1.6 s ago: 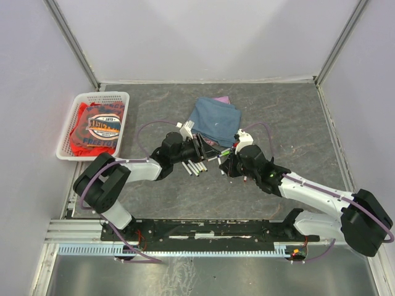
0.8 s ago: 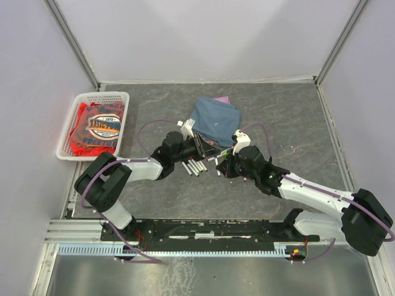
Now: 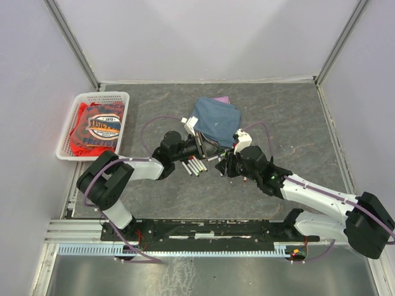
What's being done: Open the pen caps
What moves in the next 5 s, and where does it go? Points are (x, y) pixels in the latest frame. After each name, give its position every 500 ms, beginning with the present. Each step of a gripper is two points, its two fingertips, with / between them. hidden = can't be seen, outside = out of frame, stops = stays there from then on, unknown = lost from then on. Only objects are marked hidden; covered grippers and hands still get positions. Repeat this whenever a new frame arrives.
white pen with blue tip: (220, 166) hidden hidden hidden (234, 165) (240, 166) (241, 167) stops
robot's left gripper: (224, 151)/(224, 151) (224, 150)/(225, 150) (227, 144)/(228, 143) (210, 131)/(211, 131) (184, 137)/(186, 136) (168, 152)/(170, 151) (165, 154)/(167, 154) (164, 155)/(167, 154) (164, 152)/(168, 150) (182, 149)/(190, 148) (207, 153)/(215, 157)
robot's right gripper: (216, 165)/(219, 165) (217, 162)/(217, 162) (225, 157)/(225, 157) (226, 167)/(226, 167) (231, 162)/(231, 162) (239, 164)/(239, 164) (242, 165)/(242, 165) (242, 165)/(245, 166) (242, 163)/(247, 163) (238, 157)/(243, 158) (239, 155)/(244, 156)

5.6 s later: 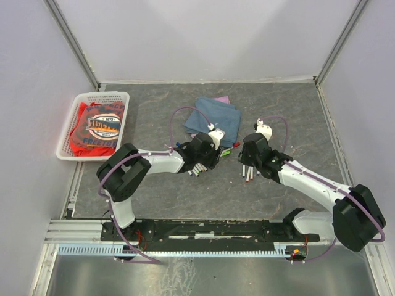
white pen with pinkish end: (217, 157) (217, 157) hidden (218, 169) (221, 168) stops
green pen cap: (226, 154) (226, 154) hidden (225, 162) (228, 161) stops
robot's left gripper: (210, 156)/(218, 161) (213, 157)/(218, 161) (218, 160)/(219, 161) (219, 165)/(219, 165) (220, 169)/(221, 169) (225, 167)/(225, 167) (225, 167)/(226, 167) (226, 168)/(226, 168) (225, 166)/(230, 169) (228, 168)/(229, 168) (227, 168)/(227, 168)
robot's right gripper: (240, 155)/(245, 156) (240, 155)/(245, 156) (241, 154)/(246, 155) (240, 157)/(246, 158) (235, 156)/(243, 159) (232, 155)/(239, 158) (232, 155)/(235, 156) (232, 155)/(232, 155) stops

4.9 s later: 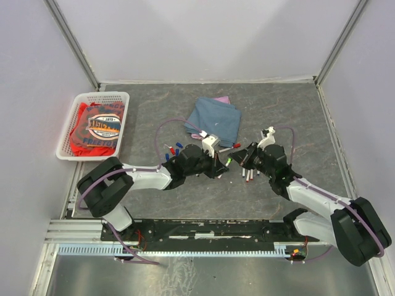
white pen with pinkish end: (223, 170) (218, 166) (194, 158) (183, 157) hidden hidden hidden hidden hidden (243, 167) (244, 166)
green pen cap: (230, 160) (231, 154) (237, 157) (212, 158) (187, 152) (183, 152) stops
robot's left gripper: (227, 168)/(227, 168) (223, 165)/(223, 165) (195, 157)/(195, 157) (182, 154)/(182, 154) (177, 157)/(177, 157) (175, 157)/(175, 157) (180, 155)/(180, 155) (208, 159)/(208, 159) (230, 162)/(230, 162) (237, 163)/(240, 163) (234, 162)/(241, 163)
robot's right gripper: (230, 155)/(230, 155) (231, 148)/(231, 148) (238, 152)/(238, 152) (211, 154)/(211, 154) (183, 145)/(183, 145) (176, 145)/(182, 144) (189, 141)/(195, 141) (225, 148)/(232, 149) (250, 147)/(258, 150) (254, 151)/(262, 154) (253, 154)/(261, 157)

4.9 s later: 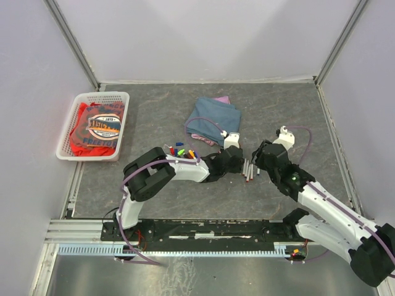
white pen with red tip: hidden hidden hidden hidden hidden hidden (228, 152) (227, 161) (227, 163) stops
red pen cap: hidden hidden (237, 146) (237, 146) (237, 146) (237, 146) (237, 146) (236, 153) stops
robot's left gripper: (236, 163)/(242, 164) (227, 150)/(238, 155) (221, 149)/(230, 157) (220, 150)/(229, 158) (219, 148)/(226, 156) (222, 150)/(227, 155) (227, 154)/(227, 154) (226, 162)/(226, 162) (228, 164)/(228, 164) stops
robot's right gripper: (254, 153)/(262, 156) (248, 153)/(257, 156) (248, 152)/(256, 155) (248, 152)/(256, 155) (247, 152)/(255, 155) (246, 151)/(255, 154) (247, 151)/(255, 153) (244, 152)/(253, 156) (238, 151)/(247, 155) (235, 150)/(239, 153) (235, 152)/(235, 152)

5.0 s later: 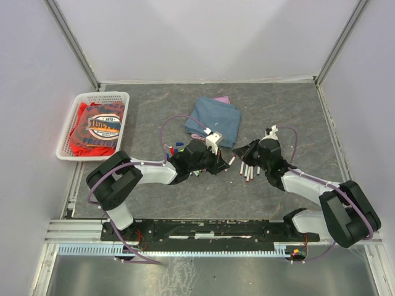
robot's left gripper: (229, 166)/(229, 166) (230, 162)/(234, 165) (237, 165)/(237, 165) (239, 162)/(239, 162) (238, 161)/(238, 161) (240, 163)/(240, 163) (238, 162)/(238, 162) (238, 162)/(238, 162) (240, 161)/(240, 161) (241, 161)/(241, 161) (229, 167)/(229, 167)
robot's right gripper: (235, 152)/(235, 152) (234, 153)/(234, 153) (234, 154)/(234, 154) (234, 150)/(235, 150) (235, 149)/(235, 149) (238, 153)/(238, 153) (235, 150)/(235, 150) (233, 148)/(233, 148) (238, 149)/(238, 149) (241, 150)/(241, 150) (250, 140)/(250, 140)

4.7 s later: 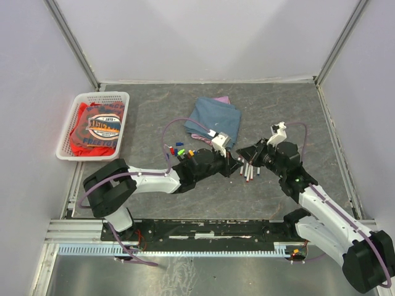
red pen cap: (241, 156) hidden hidden hidden hidden hidden hidden hidden (174, 150) (174, 150) hidden
robot's left gripper: (241, 162)/(241, 162) (229, 168)/(229, 168) (234, 167)/(234, 167) (237, 163)/(238, 163) (237, 163)/(241, 164) (216, 153)/(221, 154) (186, 155)/(192, 155) (175, 157)/(181, 157) (174, 159)/(180, 158) (174, 158)/(180, 158) (178, 159)/(185, 158)
robot's right gripper: (240, 150)/(240, 150) (251, 138)/(251, 138) (258, 144)/(258, 144) (258, 146)/(258, 146) (257, 147)/(257, 147) (234, 144)/(234, 144) (190, 141)/(191, 141) (174, 142)/(175, 142) (174, 146)/(178, 145) (179, 145)/(183, 144) (196, 155)/(200, 154)

